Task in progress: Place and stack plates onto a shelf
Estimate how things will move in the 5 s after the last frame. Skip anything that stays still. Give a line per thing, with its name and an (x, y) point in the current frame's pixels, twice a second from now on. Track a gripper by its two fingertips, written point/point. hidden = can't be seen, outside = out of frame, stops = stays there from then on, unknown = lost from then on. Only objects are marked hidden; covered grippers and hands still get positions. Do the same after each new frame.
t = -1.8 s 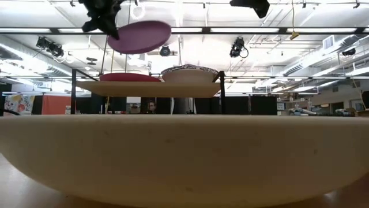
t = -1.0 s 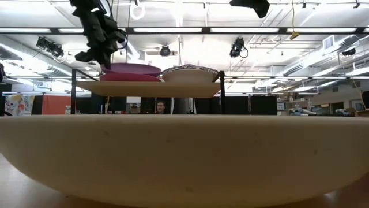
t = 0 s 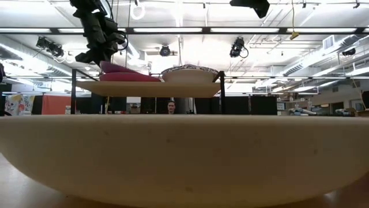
robot's left gripper: (106, 72)/(109, 71) (99, 76)/(107, 73) (100, 76)/(108, 73) (109, 69)/(117, 65) (127, 43)/(130, 37) (143, 43)/(138, 34) (126, 77)/(116, 74) (133, 89)/(123, 88) (130, 117)/(118, 119) (128, 125)/(120, 127) (126, 124)/(124, 125)

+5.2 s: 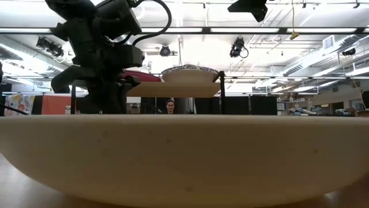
white scalloped plate with patterned rim: hidden hidden (170, 42) (180, 6) (177, 4) (181, 21) (188, 44) (189, 59) (188, 60) (187, 62) (188, 66)
robot's left gripper: (125, 124)/(123, 125) (122, 114)/(122, 114) (134, 57)/(134, 56) outside outside (170, 11)/(170, 11) (178, 40)/(178, 40) (179, 54)/(179, 54) (180, 54)/(179, 54) (180, 53)/(179, 55) (185, 53)/(184, 55)

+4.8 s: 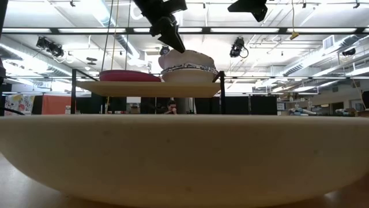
orange plate: hidden hidden hidden hidden hidden hidden hidden hidden (368, 128) hidden (368, 97)
robot's left gripper: (184, 50)/(183, 52) (187, 52)/(186, 54) (185, 39)/(184, 39) (185, 32)/(182, 28) (185, 29)/(182, 25) (185, 29)/(182, 25) (185, 29)/(182, 25) (185, 30)/(181, 26) (185, 30)/(182, 26) (169, 20)/(166, 14) (120, 38)/(114, 30)
robot's right gripper: outside/(229, 11) outside/(230, 11) (235, 5)/(234, 16) (248, 1)/(244, 17) (296, 24)/(279, 42) (345, 63)/(315, 80) (360, 105)/(328, 114) outside/(339, 145) outside/(353, 151) outside (363, 111)/(361, 111)

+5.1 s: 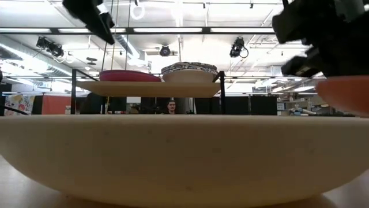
orange plate: (368, 97) (302, 60) (197, 58) (171, 68) (155, 62) (149, 59) (144, 58) (141, 57) (140, 55) (143, 43) (147, 25)
robot's left gripper: (113, 43)/(107, 35) (105, 58)/(97, 48) (126, 34)/(121, 22) (136, 31)/(136, 22) (135, 34)/(137, 28) (132, 37)/(134, 35) (132, 38)/(133, 37) (132, 38)/(132, 38) (132, 37)/(133, 37) (133, 38)/(133, 37) (137, 19)/(137, 19)
robot's right gripper: (353, 102)/(352, 102) (269, 63)/(269, 63) (223, 56)/(223, 56) (205, 64)/(205, 64) (191, 63)/(191, 63) (186, 57)/(187, 58) (184, 55)/(185, 56) (180, 52)/(183, 55) (176, 49)/(183, 57) (185, 19)/(189, 29) (210, 9)/(211, 22)

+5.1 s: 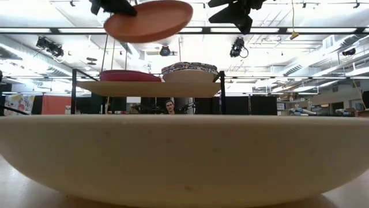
orange plate: (148, 21) (132, 6) (130, 34) (132, 55) (130, 62) (129, 64) (129, 70) (131, 73) stops
robot's left gripper: (136, 14)/(137, 14) (122, 3)/(123, 3) (119, 29)/(119, 29) (120, 58)/(121, 58) (118, 63)/(118, 63) (116, 65)/(116, 64) (116, 65)/(118, 64) (115, 66)/(119, 64) (115, 66)/(120, 63) (126, 62)/(130, 59) (138, 55)/(141, 50)
robot's right gripper: (210, 8)/(211, 22) (209, 23)/(210, 36) (207, 28)/(208, 40) stops

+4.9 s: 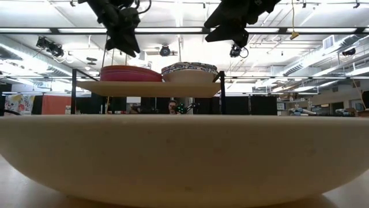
plain cream plate: (188, 158) (188, 158) (188, 158) (188, 158) (188, 158) (186, 149) (184, 140) (187, 157) (188, 157) (183, 157) (182, 157)
robot's left gripper: (136, 57)/(139, 53) (143, 43)/(145, 35) (140, 28)/(140, 17) (130, 26)/(130, 14) (152, 71)/(153, 62) (175, 106)/(178, 100) (171, 138)/(173, 136) (170, 138)/(173, 136) (172, 137)/(173, 136) stops
robot's right gripper: (206, 28)/(208, 41) (206, 28)/(208, 41) (206, 28)/(208, 41) (206, 28)/(208, 41) (207, 28)/(208, 41) (207, 29)/(208, 42) (207, 29)/(208, 42) (207, 30)/(209, 42) (207, 30)/(209, 42) (210, 23)/(211, 36) outside/(229, 1)

